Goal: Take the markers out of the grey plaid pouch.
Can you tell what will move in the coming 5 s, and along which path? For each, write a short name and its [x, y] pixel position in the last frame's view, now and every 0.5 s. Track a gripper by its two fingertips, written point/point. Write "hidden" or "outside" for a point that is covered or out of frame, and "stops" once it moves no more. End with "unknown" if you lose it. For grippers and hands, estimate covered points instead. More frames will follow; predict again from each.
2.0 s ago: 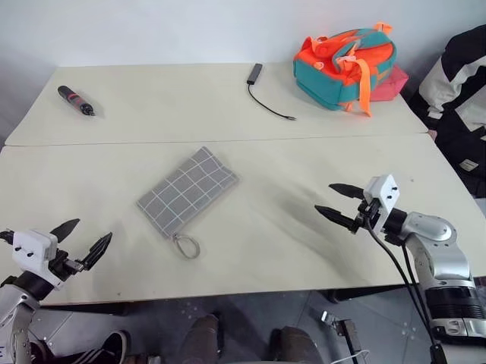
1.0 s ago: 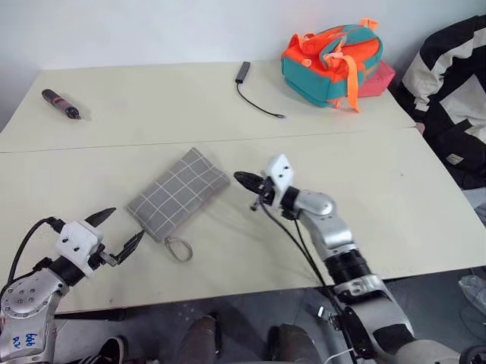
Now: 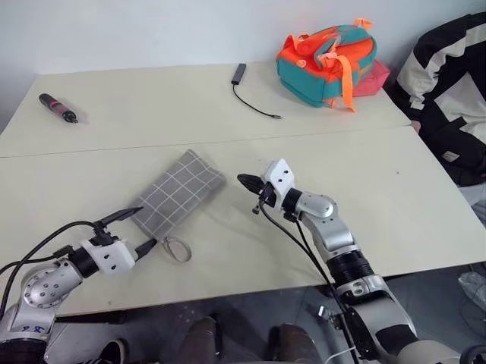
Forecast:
grey plaid pouch: [175, 196] [177, 195] [182, 192] [206, 192] [227, 189] [227, 190] [226, 195] [224, 198] [223, 199] [229, 194] [243, 187]
left gripper: [144, 207]/[158, 239] [157, 218]/[161, 237] [165, 222]/[163, 229] [190, 222]/[188, 229] [209, 218]/[207, 224] [209, 219]/[207, 225] [205, 223]/[204, 229] [195, 224]/[193, 230] [192, 223]/[190, 230] [195, 213]/[195, 219] [200, 194]/[203, 199]
right gripper: [237, 177]/[238, 179] [240, 178]/[242, 181] [241, 185]/[241, 192] [226, 199]/[218, 218] [233, 224]/[228, 242] [235, 229]/[231, 233] [256, 221]/[254, 224] [281, 207]/[278, 211] [292, 196]/[288, 202] [287, 176]/[283, 184] [257, 175]/[258, 178]

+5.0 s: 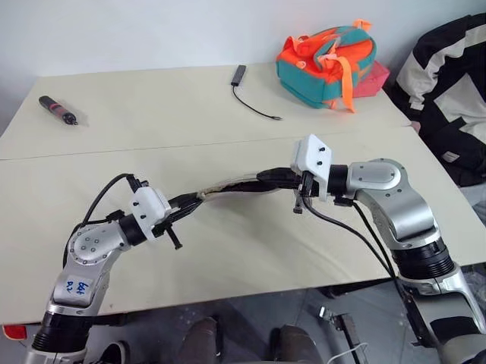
grey plaid pouch: [243, 187] [254, 190] [264, 194] [275, 196] [279, 203] [277, 207] [274, 207] [265, 197] [260, 193] [264, 197] [265, 198]
green highlighter: hidden hidden hidden hidden hidden hidden hidden [267, 184] [298, 125] [316, 174] [317, 181]
left gripper: [200, 194]/[203, 199] [209, 196]/[211, 202] [222, 198]/[224, 203] [233, 200]/[235, 204] [239, 206]/[242, 210] [240, 210]/[242, 214] [236, 210]/[239, 214] [226, 202]/[228, 206] [216, 199]/[219, 202] [221, 202]/[223, 206] [223, 203]/[225, 207]
right gripper: [257, 175]/[258, 178] [261, 188]/[262, 193] [263, 190]/[264, 204] [274, 192]/[276, 203] [267, 202]/[270, 212] [259, 207]/[262, 216] [259, 203]/[261, 209] [276, 177]/[274, 190] [310, 121]/[305, 135] [323, 174]/[322, 180] [318, 151]/[314, 175]

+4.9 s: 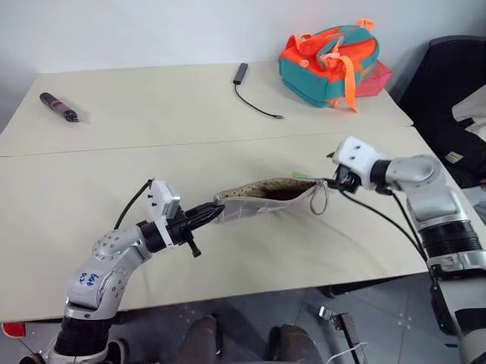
grey plaid pouch: [264, 198] [267, 198] [270, 197] [274, 196] [279, 202] [276, 210] [273, 219] [275, 219] [275, 219] [266, 203] [238, 184]
black and red marker: hidden hidden hidden hidden hidden hidden hidden hidden hidden [267, 197] [242, 130]
left gripper: [222, 203]/[225, 207] [224, 203]/[226, 207] [228, 202]/[230, 205] [232, 200]/[235, 204] [241, 208]/[243, 212] [241, 213]/[243, 216] [241, 217]/[243, 221] [242, 219]/[244, 223] [242, 220]/[244, 224] [229, 206]/[232, 210] [194, 185]/[197, 189]
right gripper: [327, 156]/[323, 180] [284, 130]/[279, 154] [274, 160]/[273, 177] [264, 191]/[266, 199] [265, 196]/[268, 206] [262, 205]/[265, 216] [258, 214]/[262, 226] [259, 214]/[262, 225] [259, 215]/[261, 222] [261, 198]/[262, 206] [242, 123]/[237, 138]

